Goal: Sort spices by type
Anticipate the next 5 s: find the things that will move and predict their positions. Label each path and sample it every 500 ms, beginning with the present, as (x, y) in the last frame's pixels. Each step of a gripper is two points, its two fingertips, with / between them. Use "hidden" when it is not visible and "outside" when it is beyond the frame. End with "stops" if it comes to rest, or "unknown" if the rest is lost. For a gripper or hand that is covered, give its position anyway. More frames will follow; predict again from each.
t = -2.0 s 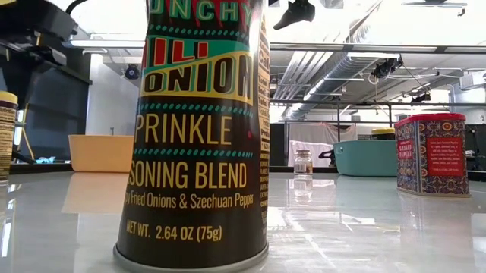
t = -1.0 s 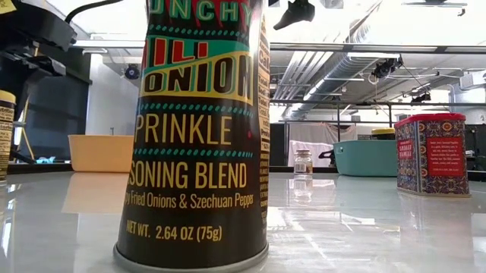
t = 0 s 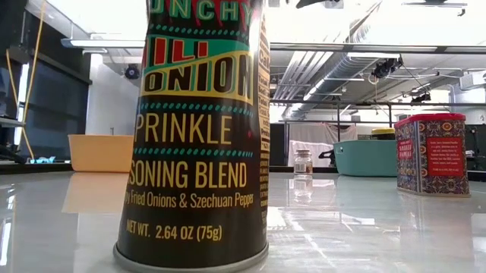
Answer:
robot's left gripper: (230, 100)/(226, 98) (235, 133)/(230, 132) (249, 128)/(247, 127) (250, 127)/(244, 126) (223, 89)/(215, 76) (170, 71)/(170, 45) (155, 90)/(160, 64) (165, 85)/(170, 61) (166, 85)/(170, 63) (165, 73)/(164, 47) (151, 25)/outside
robot's right gripper: outside/(296, 8) outside/(296, 8) outside/(296, 8) outside/(296, 8) outside/(295, 7) (252, 25)/(257, 46) (244, 94)/(244, 108) (246, 115)/(246, 124) (245, 136)/(248, 142) (248, 141)/(250, 144) (287, 69)/(293, 73)

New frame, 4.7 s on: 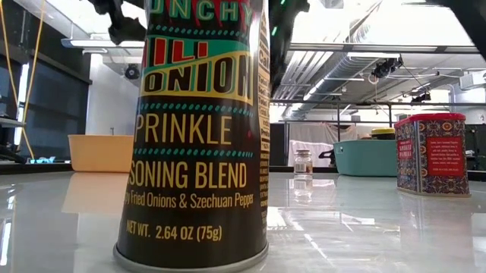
black seasoning shaker with yellow lid: hidden (319, 83) (352, 100) (358, 119) (356, 137) (357, 146) (358, 151) stops
robot's left gripper: (158, 43)/(156, 14) (156, 30)/(151, 4) (162, 39)/(161, 12) (176, 32)/(188, 11) (178, 40)/(190, 22) (178, 40)/(189, 23) (178, 40)/(189, 23) (179, 40)/(189, 23) (180, 39)/(189, 21) (173, 45)/(182, 27) (166, 54)/(174, 30)
robot's right gripper: (253, 107)/(256, 112) (306, 77)/(314, 79) (344, 97)/(352, 97) (352, 117)/(361, 118) (351, 137)/(361, 137) (358, 142)/(358, 142) (367, 142)/(362, 140) (378, 136)/(372, 133) (377, 121)/(373, 118) (318, 63)/(326, 76) outside

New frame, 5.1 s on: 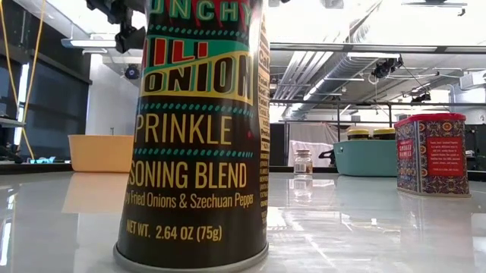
black seasoning shaker with yellow lid: (197, 125) (197, 125) (197, 125) (192, 125) (187, 126) (182, 125) (178, 125) (167, 124) (161, 121) (159, 117) (207, 72)
robot's left gripper: (165, 51)/(170, 25) (156, 14)/outside (149, 7)/outside (150, 24)/outside (152, 23)/outside (152, 24)/outside (150, 26)/outside (149, 28)/outside (147, 31)/outside (146, 32)/outside (150, 19)/outside
robot's right gripper: outside outside outside outside outside outside outside outside/(133, 9) outside/(138, 60) (188, 31)/(130, 86) outside/(178, 46)

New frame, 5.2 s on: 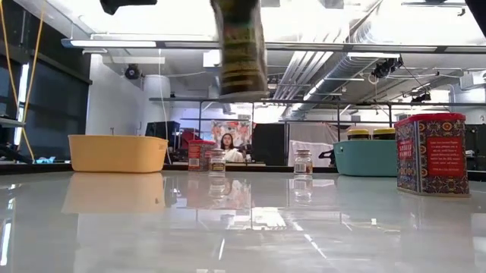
black seasoning shaker with yellow lid: (240, 42) (318, 80) (343, 99) (353, 113) (353, 123) (354, 124) (360, 137) (359, 139) (358, 144) (356, 149) (355, 150)
robot's left gripper: (157, 2)/outside outside (202, 9)/outside (209, 36)/(222, 17) (207, 46)/(220, 28) (206, 47)/(220, 30) (206, 48)/(219, 31) (206, 49)/(219, 34) (206, 49)/(218, 34) (206, 49)/(218, 34) (204, 53)/(217, 40)
robot's right gripper: (240, 23)/(226, 44) (313, 76)/(312, 80) (348, 96)/(358, 95) (343, 117)/(354, 117) (344, 119)/(354, 121) (344, 119)/(355, 121) (350, 135)/(363, 137) (348, 136)/(363, 139) (346, 136)/(364, 139) (343, 135)/(361, 139) (342, 134)/(359, 139)

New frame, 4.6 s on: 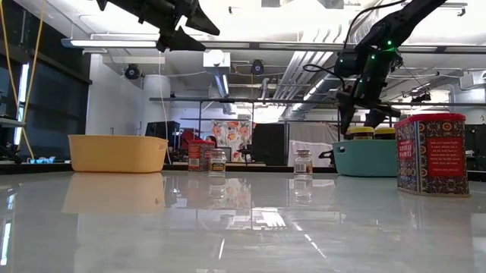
robot's left gripper: (206, 49)/(218, 34) (204, 54)/(216, 41) (204, 54)/(216, 40) (204, 52)/(217, 38) (204, 52)/(217, 38) (204, 52)/(217, 39) (204, 52)/(217, 39) (205, 26)/(216, 4) (183, 88)/(201, 86) (195, 135)/(213, 133) (194, 148)/(213, 148)
robot's right gripper: (343, 135)/(360, 139) (342, 134)/(359, 139) (342, 134)/(359, 139) (344, 135)/(361, 139) (343, 135)/(367, 141) (339, 122)/(363, 128) (321, 89)/(343, 99) (284, 70)/(299, 84) (277, 45)/(291, 61) (279, 36)/(294, 55) (279, 36)/(294, 55)

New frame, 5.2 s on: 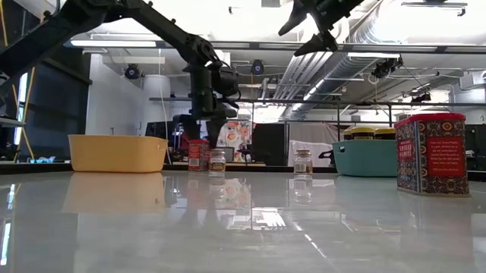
red smoked paprika tin: (201, 155) (182, 127) (163, 98) (120, 119) (105, 139) hidden hidden hidden hidden hidden hidden
robot's left gripper: (196, 148)/(211, 148) (203, 133)/(212, 132) (160, 90)/(170, 91) (106, 113)/(119, 113) (103, 132)/(116, 135) (100, 136)/(118, 140) (100, 135)/(118, 139) (122, 111)/(141, 109) (170, 59)/(182, 47) (214, 67)/(222, 51) (194, 46)/(199, 35)
robot's right gripper: (279, 36)/(294, 55) (279, 36)/(294, 55) (280, 37)/(295, 56) (280, 38)/(295, 56) (281, 40)/(298, 59) (281, 41)/(298, 59) (281, 41)/(298, 59) (281, 41)/(298, 59) (282, 36)/(295, 59) (343, 37)/(366, 65) (404, 57)/(456, 64)

